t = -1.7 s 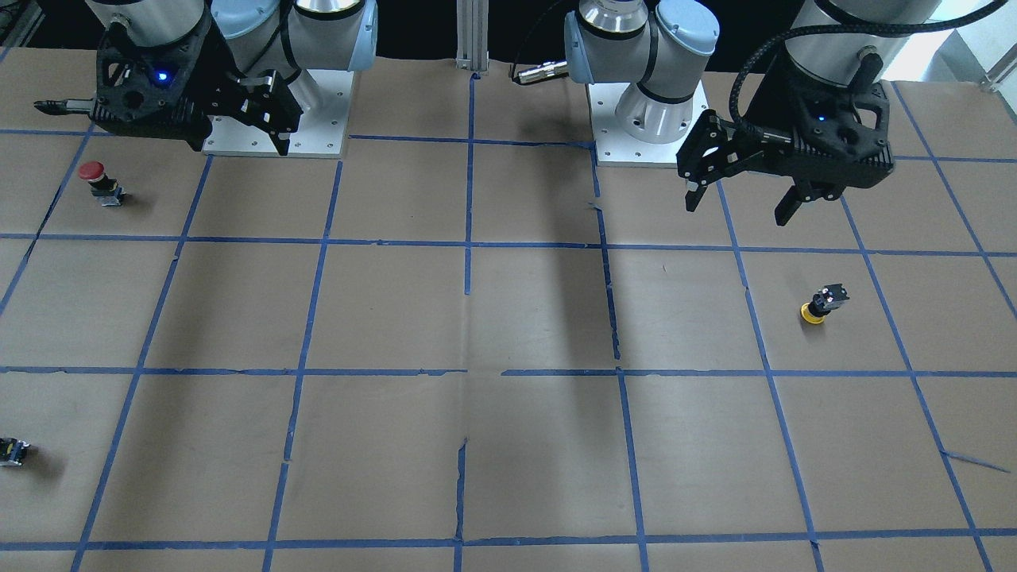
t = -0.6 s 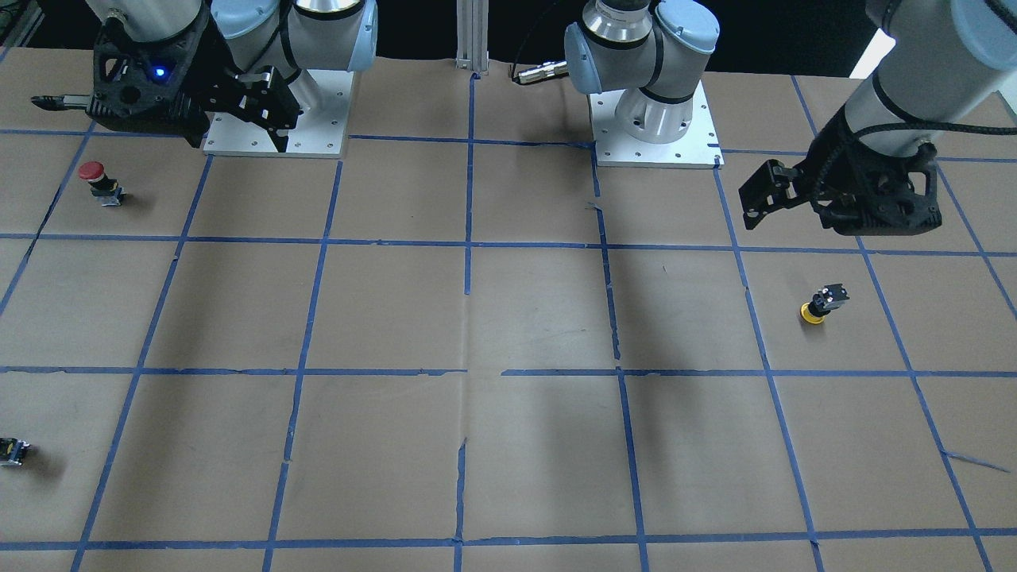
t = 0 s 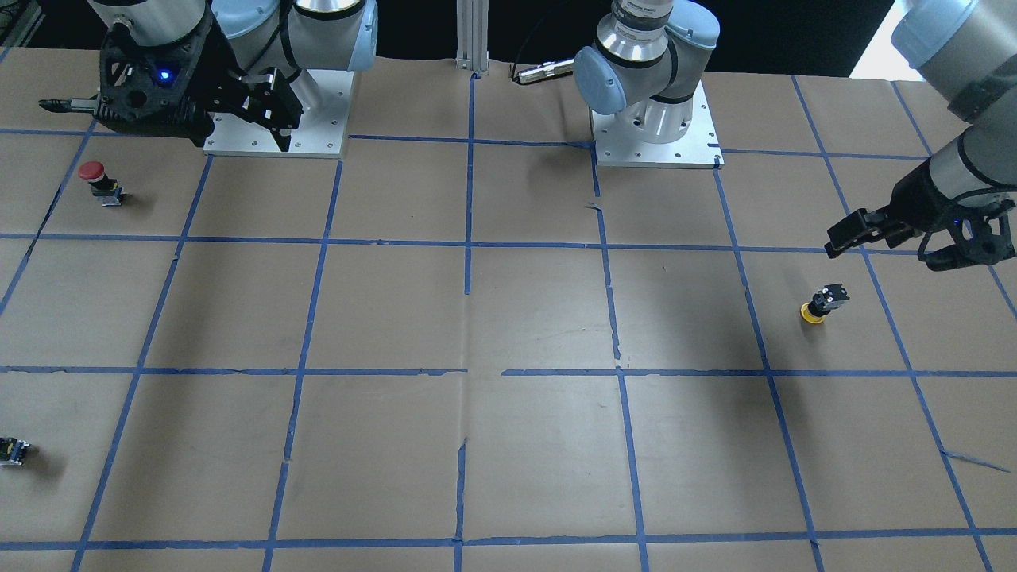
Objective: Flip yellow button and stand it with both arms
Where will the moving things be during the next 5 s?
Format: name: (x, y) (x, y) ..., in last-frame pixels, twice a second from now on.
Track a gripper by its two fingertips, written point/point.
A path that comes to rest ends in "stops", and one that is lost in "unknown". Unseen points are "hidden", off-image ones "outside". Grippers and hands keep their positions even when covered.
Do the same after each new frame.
yellow push button: (823, 304) (823, 304) (823, 304) (823, 304) (801, 305) (736, 311) (657, 292) (552, 232) (506, 190) (487, 156) (477, 134)
robot's left gripper: (883, 243)/(828, 253) (873, 283)/(821, 287) (858, 294)/(811, 296) (852, 296)/(812, 298) (841, 299)/(820, 301) (799, 304)/(779, 303) (662, 302)/(644, 296) (556, 243)/(548, 227) (500, 166)/(500, 140) (488, 143)/(490, 116) (486, 140)/(488, 113)
robot's right gripper: (284, 147)/(207, 142) (282, 150)/(205, 146) (286, 156)/(210, 152) (282, 157)/(206, 153) (283, 158)/(209, 153) (277, 166)/(204, 157) (299, 199)/(242, 172) (336, 224)/(302, 189) (341, 211)/(328, 178) (393, 160)/(376, 140) (433, 141)/(411, 124)

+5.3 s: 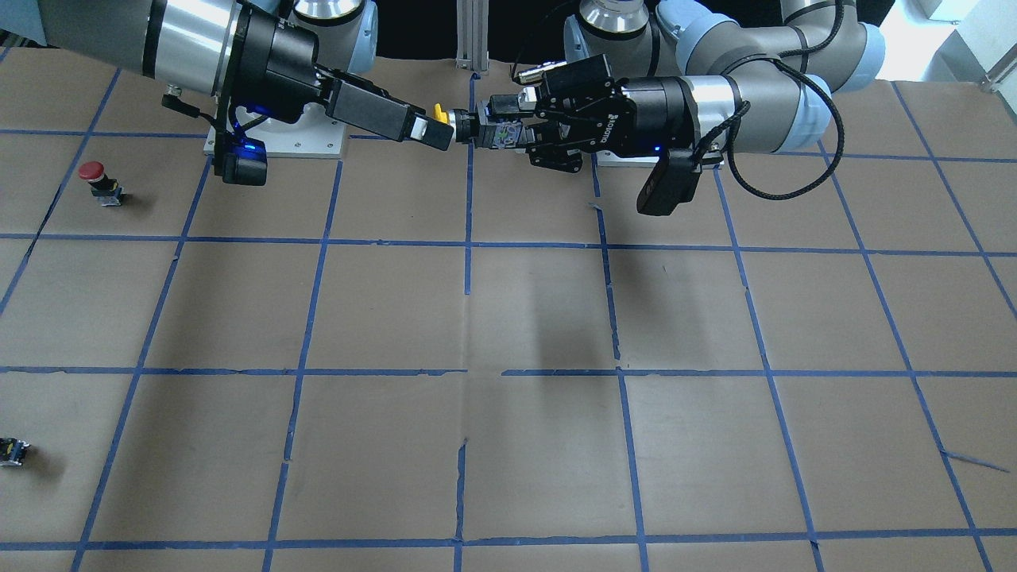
yellow push button: (477, 129) (477, 129) (477, 128) (477, 128) (477, 127) (452, 143) (362, 175) (239, 214) (126, 250) (81, 269) (59, 283)
robot's left gripper: (486, 136)/(489, 108) (486, 134)/(489, 106) (486, 134)/(489, 107) (486, 134)/(489, 107) (487, 139)/(491, 105) (500, 149)/(510, 88) (546, 194)/(540, 136) (581, 253)/(548, 218) (654, 282)/(601, 276) (758, 243)/(684, 244) (780, 229)/(702, 228)
robot's right gripper: (448, 138)/(423, 120) (453, 133)/(432, 115) (458, 130)/(439, 113) (458, 129)/(447, 119) (458, 129)/(447, 119) (441, 140)/(431, 129) (346, 190)/(339, 178) (225, 220)/(209, 205) (110, 254)/(90, 234) (72, 273)/(54, 251) (37, 299)/(23, 276)

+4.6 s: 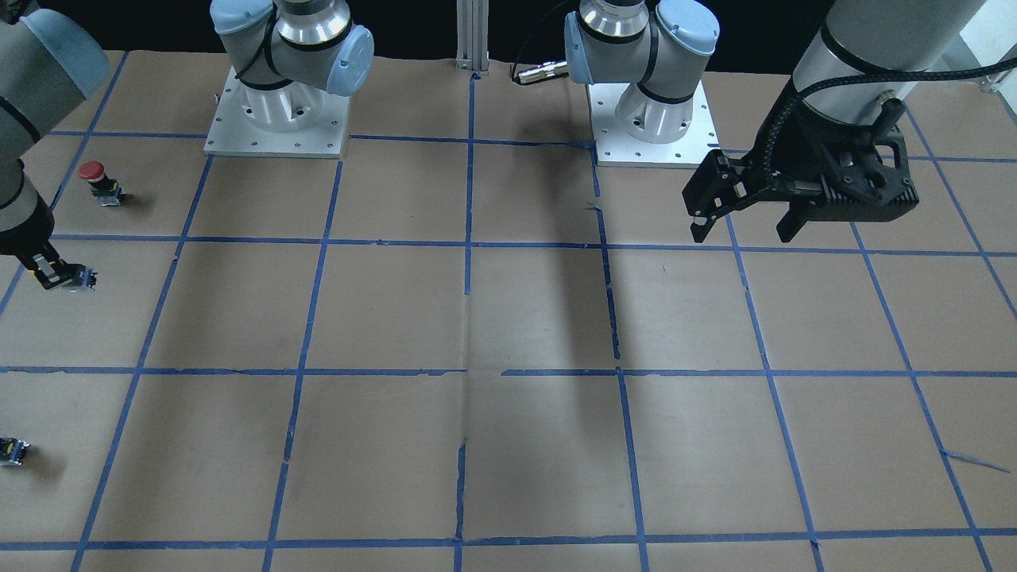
yellow push button: (68, 275) (56, 287) (43, 299) (42, 305) (50, 305) stops
robot's left gripper: (775, 236)/(697, 236) (779, 227)/(701, 226) (784, 217)/(704, 216) (788, 214)/(708, 214) stops
robot's right gripper: (59, 279)/(42, 256) (33, 304)/(20, 280) (27, 312)/(16, 289) (35, 310)/(23, 287) (42, 308)/(30, 286) (45, 309)/(33, 286) (47, 314)/(29, 280) (46, 319)/(18, 267) (71, 310)/(27, 263) (148, 258)/(86, 222) (253, 168)/(185, 146)

